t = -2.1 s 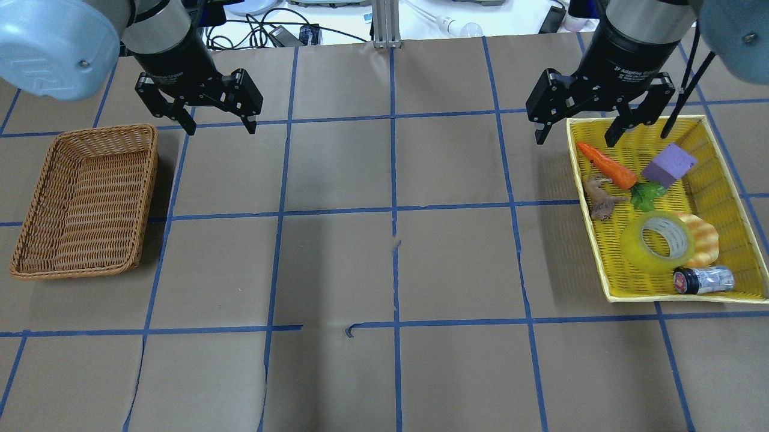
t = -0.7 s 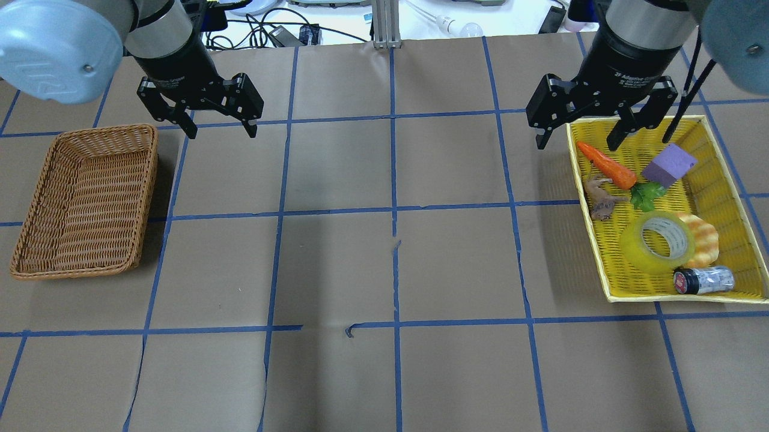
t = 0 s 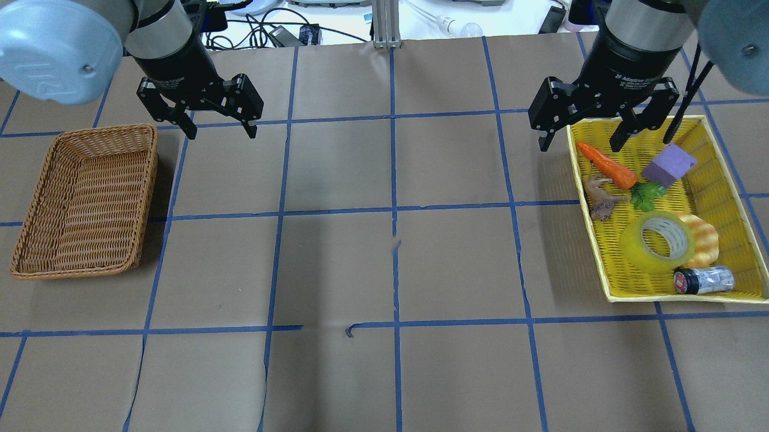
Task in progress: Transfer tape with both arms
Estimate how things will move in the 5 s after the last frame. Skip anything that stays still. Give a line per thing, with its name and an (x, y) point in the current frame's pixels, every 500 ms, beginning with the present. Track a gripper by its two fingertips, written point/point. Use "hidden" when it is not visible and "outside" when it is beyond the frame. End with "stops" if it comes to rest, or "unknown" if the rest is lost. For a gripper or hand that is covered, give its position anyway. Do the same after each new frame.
robot's right gripper: (544, 146)/(610, 148) (552, 149)/(618, 149) (570, 141)/(636, 143) (615, 168)/(675, 178) (613, 222)/(664, 234) (616, 242)/(663, 255) (616, 243)/(659, 255) (632, 235)/(648, 239) (625, 222)/(660, 232) (619, 225)/(661, 237) (630, 230)/(645, 235)

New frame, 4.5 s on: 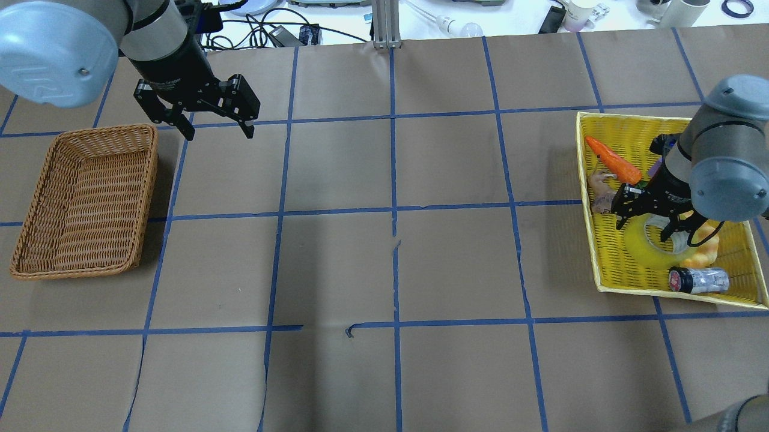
yellow tape roll: (658, 240) (663, 238) (643, 236) (548, 236) (453, 236) (382, 254) (362, 264) stops
robot's left gripper: (195, 136)/(249, 133) (196, 140)/(250, 137) (195, 141)/(250, 139) (195, 141)/(249, 139) (195, 141)/(250, 138) (195, 140)/(250, 138) (196, 142)/(250, 138) (196, 138)/(251, 134) (201, 142)/(254, 139) (263, 179)/(311, 174) (302, 221)/(348, 219)
robot's right gripper: (619, 226)/(661, 237) (631, 230)/(644, 234) (635, 217)/(647, 221) (571, 189)/(582, 194) (429, 202)/(438, 208) (359, 232)/(367, 239) (337, 245)/(345, 252) (346, 203)/(383, 227) (433, 163)/(482, 176) (482, 166)/(539, 170) (487, 169)/(544, 165)

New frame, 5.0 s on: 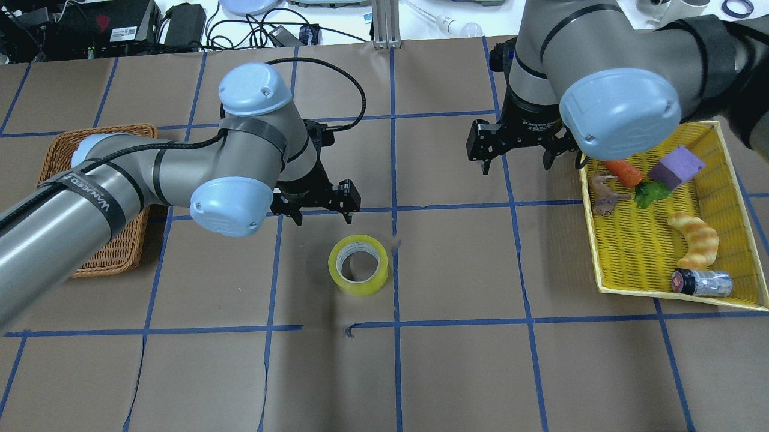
yellow tape roll: (359, 265) (359, 265) (347, 259) (296, 232) (244, 206) (175, 191) (113, 202) (81, 212) (87, 218) stops
robot's left gripper: (301, 220)/(347, 217) (315, 258)/(358, 258) (318, 261)/(357, 261) (309, 249)/(319, 249) (246, 212)/(256, 212) (146, 191)/(157, 191) (73, 202)/(83, 203) (55, 210)/(65, 211) (47, 199)/(78, 203) (81, 144)/(127, 153) (144, 141)/(193, 144)
robot's right gripper: (487, 169)/(543, 165) (507, 162)/(565, 157) (509, 164)/(568, 160) (507, 164)/(566, 160) (507, 163)/(565, 160) (508, 162)/(567, 158) (507, 156)/(566, 152) (507, 154)/(566, 150) (508, 157)/(567, 153) (512, 165)/(572, 161) (514, 171)/(574, 164)

